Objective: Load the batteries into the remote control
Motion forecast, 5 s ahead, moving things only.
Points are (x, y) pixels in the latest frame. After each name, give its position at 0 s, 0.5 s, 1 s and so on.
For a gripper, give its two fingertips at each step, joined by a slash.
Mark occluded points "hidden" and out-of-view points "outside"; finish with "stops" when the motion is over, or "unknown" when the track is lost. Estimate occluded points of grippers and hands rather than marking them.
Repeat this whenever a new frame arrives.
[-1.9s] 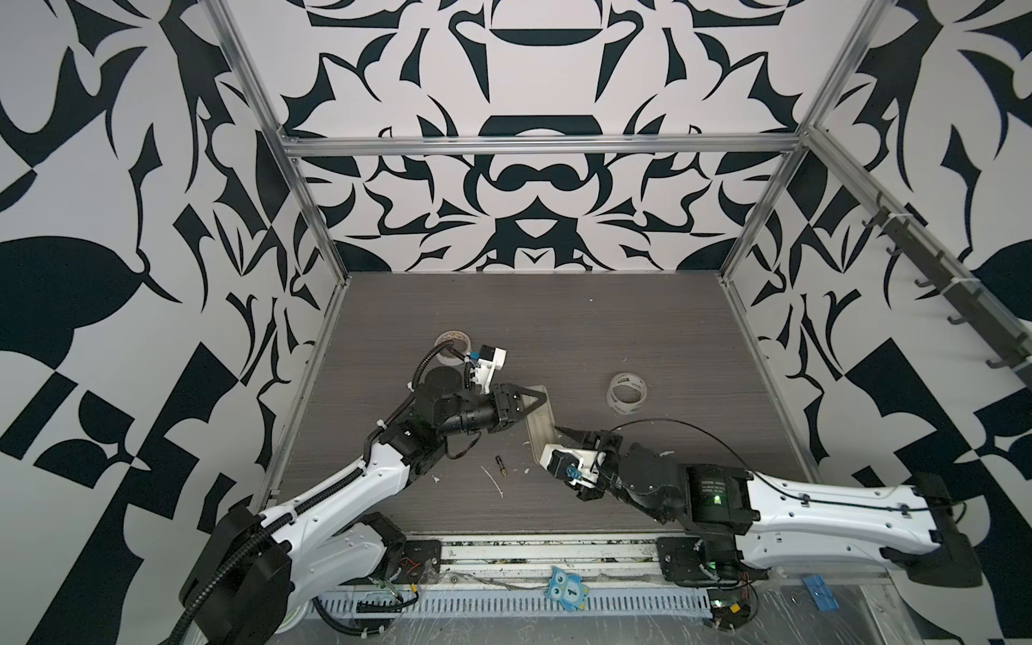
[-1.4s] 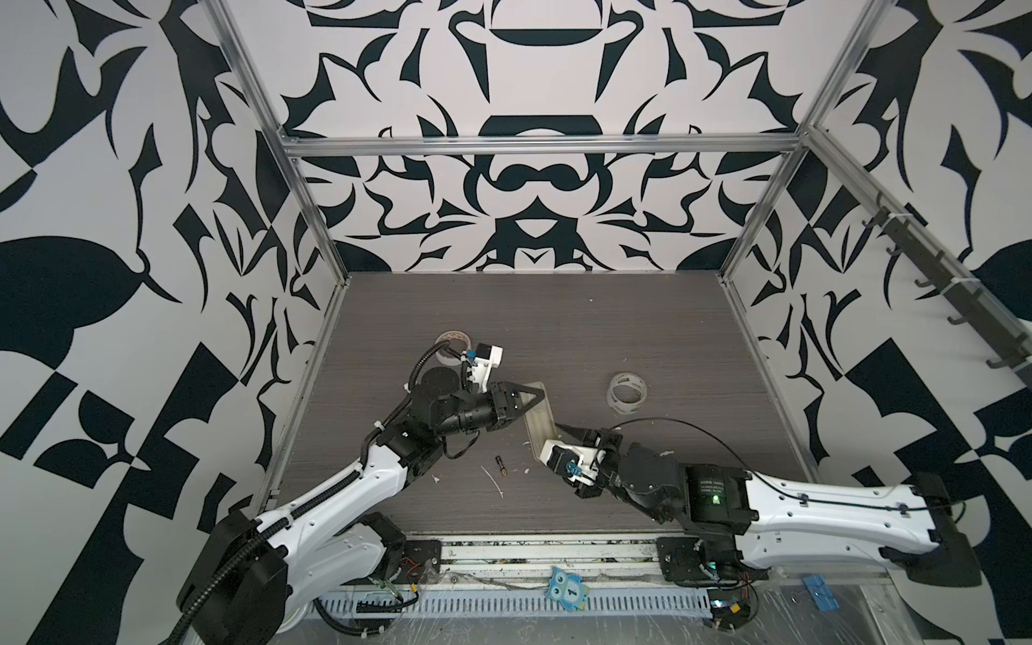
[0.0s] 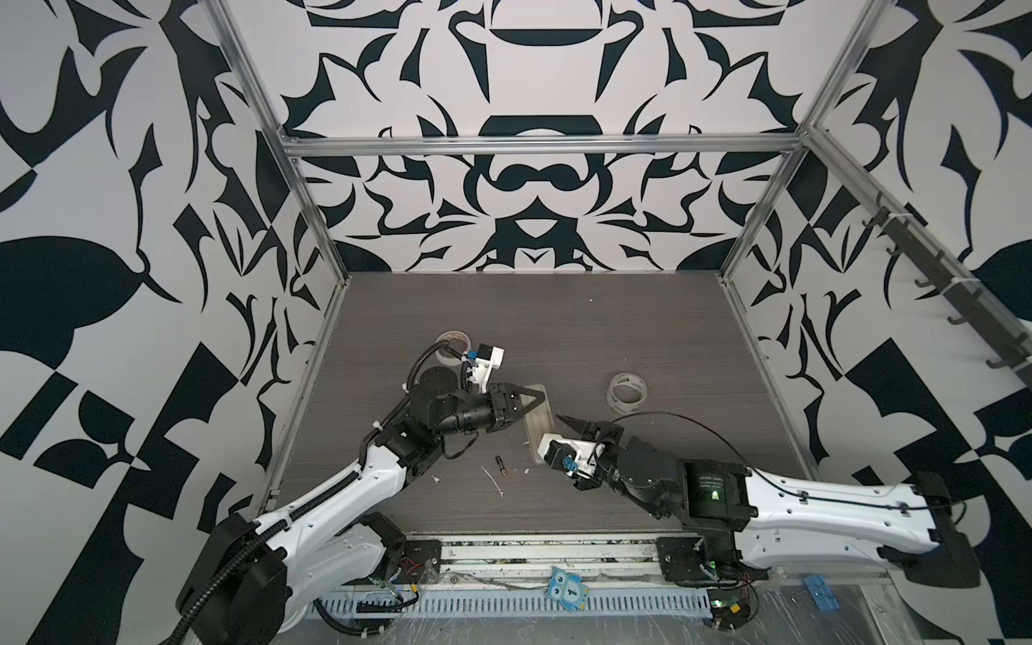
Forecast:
robot's right gripper: (548, 438)/(557, 416) (544, 450)/(552, 426) (543, 453)/(549, 429) (542, 451)/(549, 427) (540, 447)/(546, 423) (541, 446)/(547, 422) (541, 443)/(548, 420) (543, 445)/(549, 421) (539, 455)/(544, 431) stops

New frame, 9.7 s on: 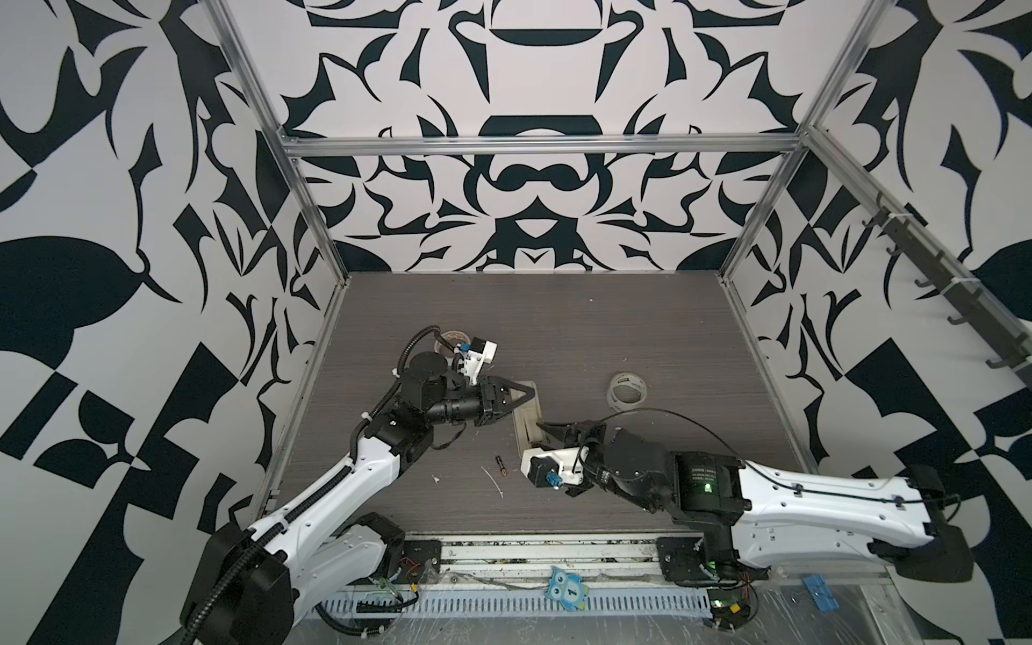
beige remote control: (527, 421) (526, 419) (524, 419) (524, 420) (523, 420) (522, 417) (516, 407) (500, 400) (479, 400) (466, 407) (457, 413)
beige battery cover: (529, 434) (527, 434) (526, 434) (526, 434) (524, 435) (519, 438) (486, 484) (463, 516) stops
robot's left gripper: (531, 398)/(534, 394) (530, 397)/(533, 393) (528, 397)/(531, 394) (527, 398)/(530, 395) (526, 399)/(529, 395) (524, 397)/(527, 394) (519, 388)/(522, 384) (489, 366)/(492, 362) (471, 377)/(474, 372) (456, 387)/(459, 382) (444, 392)/(449, 387)
robot's right gripper: (535, 442)/(539, 421) (534, 442)/(538, 421) (533, 443)/(538, 420) (533, 444)/(537, 421) (532, 446)/(537, 420) (531, 447)/(536, 420) (529, 444)/(534, 418) (536, 427)/(544, 402) (545, 422)/(558, 395) (547, 435)/(561, 411) (533, 448)/(548, 427)

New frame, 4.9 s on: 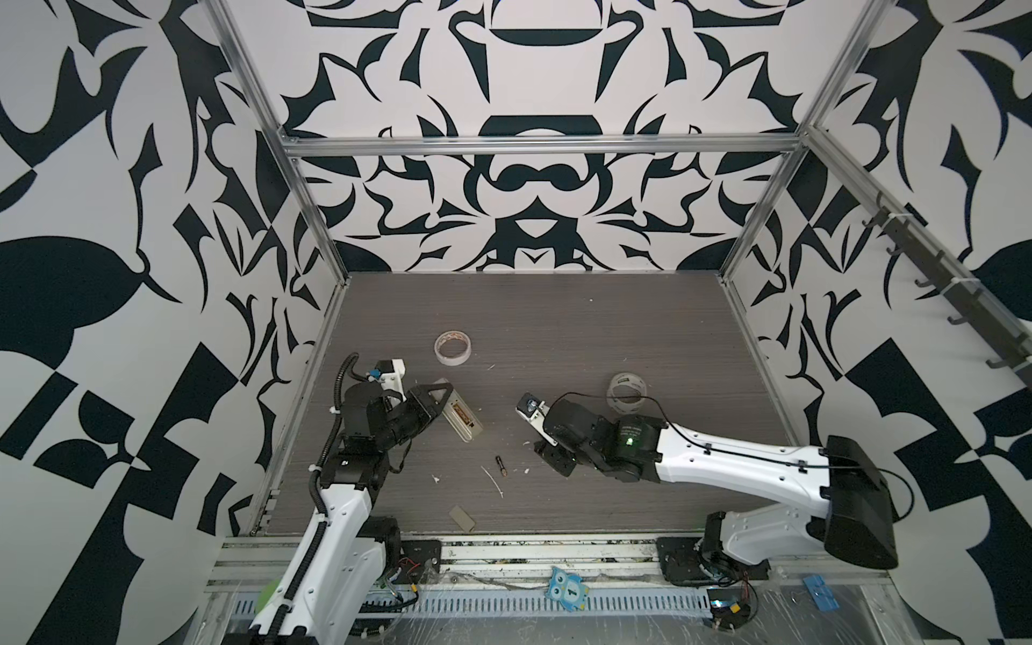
beige remote control: (458, 411) (452, 418) (448, 421) (445, 424) stops
robot's left gripper: (446, 391)/(450, 386) (440, 401)/(444, 396) (435, 405)/(440, 400) (434, 405)/(439, 401) stops
robot's right gripper: (536, 445)/(552, 423) (518, 457)/(533, 440) (505, 464)/(519, 450) (497, 472)/(511, 458) (497, 472)/(509, 460) (499, 473)/(508, 463) (501, 473)/(507, 466) (503, 470)/(506, 467) (504, 469)/(508, 465) (518, 470)/(521, 466) (530, 472)/(533, 468)

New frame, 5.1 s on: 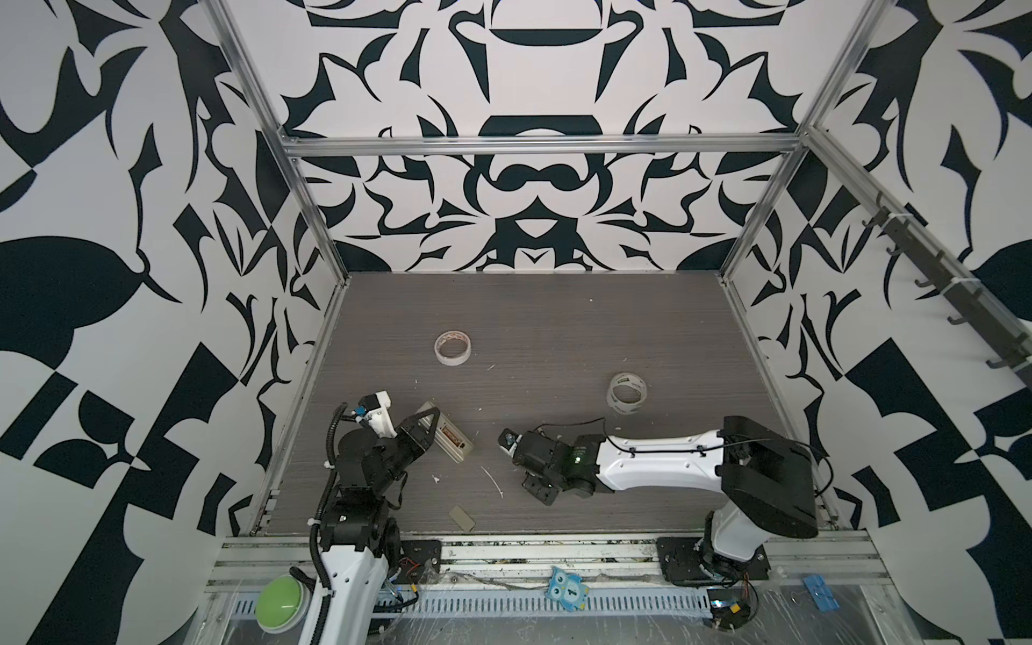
robot's right gripper: (533, 474)/(536, 470) (537, 477)/(539, 473) (536, 478)/(540, 472) (537, 480)/(542, 472) (539, 478)/(542, 474) (542, 468)/(544, 464) (538, 441)/(541, 436) (515, 433)/(517, 428) (492, 428)/(495, 423) (475, 429)/(477, 424) (470, 431)/(472, 426)

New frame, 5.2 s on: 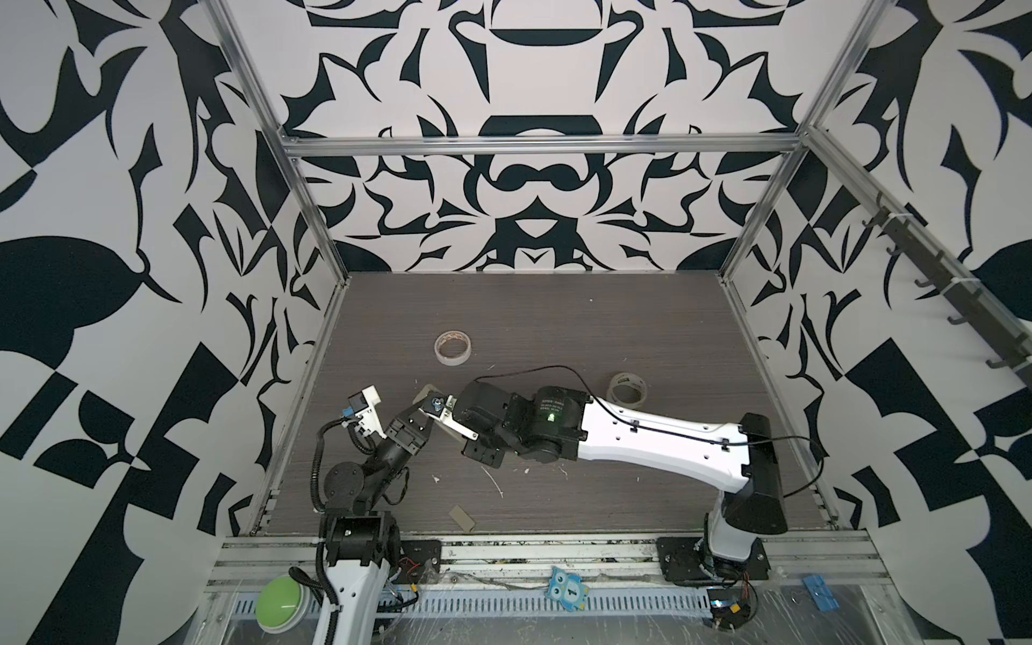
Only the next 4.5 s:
robot's right gripper: (468, 430)/(470, 424) (462, 427)/(465, 422) (462, 426)/(465, 421) (462, 426)/(464, 421) (460, 426)/(463, 419) (457, 427)/(462, 417) (456, 427)/(462, 415) (454, 428)/(461, 412) (458, 426)/(467, 408) (481, 444)/(493, 406)

